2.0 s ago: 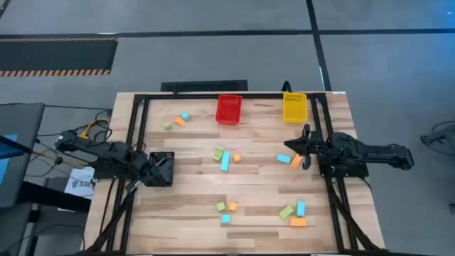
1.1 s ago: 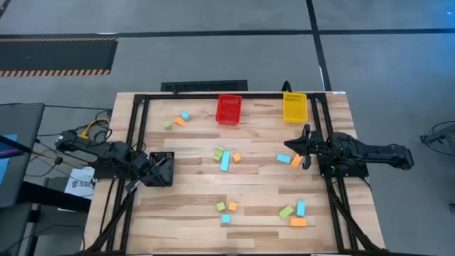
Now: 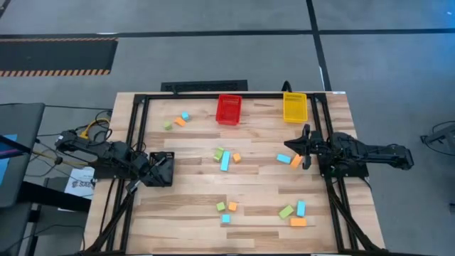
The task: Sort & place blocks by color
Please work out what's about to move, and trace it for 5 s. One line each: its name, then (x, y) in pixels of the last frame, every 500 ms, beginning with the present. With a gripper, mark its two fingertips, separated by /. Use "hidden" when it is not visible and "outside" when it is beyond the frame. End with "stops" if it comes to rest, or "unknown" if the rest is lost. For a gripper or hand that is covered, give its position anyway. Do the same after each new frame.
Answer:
orange rectangular block: (296, 161) (296, 161) (296, 161) (296, 161) hidden hidden hidden hidden hidden (301, 125) (299, 110)
robot's left gripper: (165, 186)/(165, 186) (170, 173)/(170, 173) (168, 131)/(168, 131) (174, 128)/(174, 129) (185, 120)/(190, 130) (184, 116)/(191, 128) stops
robot's right gripper: (284, 144)/(284, 142) (284, 142)/(284, 140) (291, 122)/(292, 120) (284, 131)/(288, 124) (292, 153)/(297, 144) (305, 164)/(300, 154) (302, 164)/(296, 154) (299, 167)/(294, 159) (292, 164)/(290, 158) (289, 118)/(293, 114) (294, 107)/(298, 105)

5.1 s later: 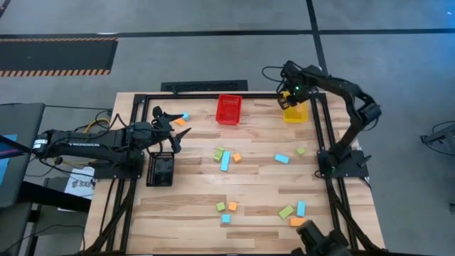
blue cube: (185, 116) (185, 116) (185, 116) (185, 116) (185, 116) hidden hidden hidden hidden (210, 107) (232, 107)
robot's left gripper: (184, 116)/(191, 128) (183, 117)/(190, 129) (183, 118)/(190, 130) (191, 127)/(196, 139) (196, 124)/(201, 135) (182, 106)/(187, 115) (183, 109)/(188, 118) (183, 113)/(187, 120) (185, 114)/(187, 118) (211, 107)/(212, 111) (230, 106)/(231, 110)
robot's right gripper: (292, 106)/(297, 104) (290, 113)/(298, 108) (290, 108)/(299, 103) (256, 132)/(260, 122) (243, 154)/(245, 142) (243, 156)/(245, 145) (243, 156)/(245, 144) (243, 154)/(245, 142) (244, 154)/(245, 142) (244, 153)/(246, 141) (244, 147)/(246, 135)

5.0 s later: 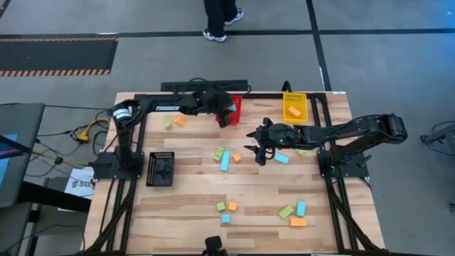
robot's left gripper: (230, 106)/(231, 110) (228, 109)/(230, 115) (224, 95)/(229, 106) (205, 119)/(207, 133) (199, 135)/(199, 149) (198, 131)/(199, 145) (198, 130)/(199, 144) (198, 130)/(199, 144) (198, 131)/(199, 145) (198, 139)/(198, 152) (197, 142)/(196, 155)
robot's right gripper: (244, 147)/(246, 135) (244, 145)/(246, 134) (246, 144)/(249, 134) (251, 156)/(253, 145) (233, 163)/(232, 152) (234, 165)/(231, 155) (234, 166)/(231, 156) (230, 168)/(227, 157) (233, 189)/(226, 179) (224, 213)/(218, 202) (214, 211)/(212, 198)

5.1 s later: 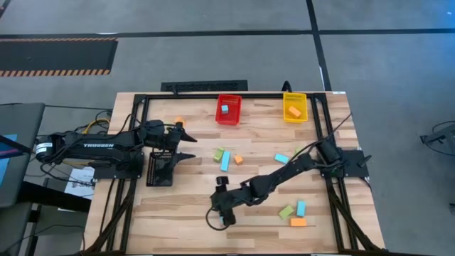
green cube: hidden hidden hidden (195, 192) (165, 165) (165, 170) (156, 180) stops
robot's left gripper: (197, 142)/(196, 156) (197, 145)/(194, 159) (197, 145)/(195, 159) (177, 112)/(187, 122) (161, 104)/(173, 111) (162, 105)/(174, 113) (164, 105)/(175, 114) (196, 134)/(197, 147) (200, 132)/(199, 146) (199, 126)/(200, 142) (199, 127)/(200, 142)
robot's right gripper: (213, 212)/(211, 199) (219, 213)/(218, 200) (221, 211)/(220, 202) (188, 185)/(188, 179) (161, 168)/(162, 162) (164, 171)/(166, 160) (182, 174)/(182, 160) (252, 174)/(252, 160) (277, 204)/(281, 192) (295, 226)/(297, 211) (298, 227)/(299, 213)

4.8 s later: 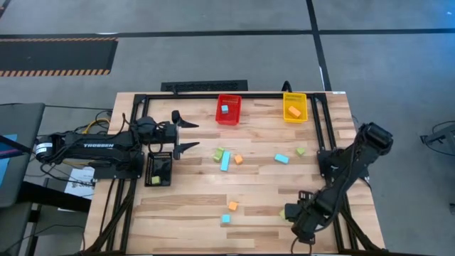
robot's right gripper: (300, 230)/(301, 215) (296, 231)/(296, 216) (288, 218)/(288, 212) (267, 140)/(270, 136) (290, 99)/(295, 96) (295, 103)/(300, 100) (296, 107)/(303, 101) (294, 112)/(303, 105) (289, 143)/(299, 136) (298, 151)/(308, 144) (299, 155)/(308, 149)

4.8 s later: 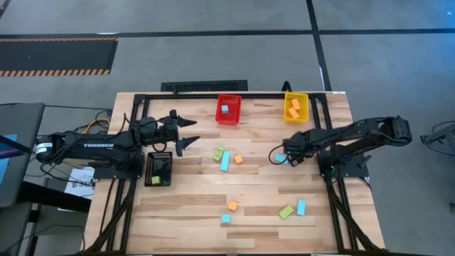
green cube: hidden hidden hidden (233, 144) (226, 145) (215, 145) (203, 145) (198, 145) stops
robot's left gripper: (197, 123)/(200, 136) (197, 123)/(200, 136) (197, 124)/(200, 137) (197, 126)/(200, 139) (201, 146)/(197, 161) (200, 149)/(199, 165) (199, 141)/(200, 156) (199, 140)/(200, 156) (198, 137)/(201, 152) (199, 139)/(201, 149) (199, 140)/(200, 146)
robot's right gripper: (300, 156)/(309, 149) (298, 155)/(306, 148) (284, 144)/(287, 141) (240, 143)/(242, 138) (224, 151)/(224, 146) (212, 151)/(212, 147) (199, 151)/(199, 147) (198, 151)/(198, 147) stops

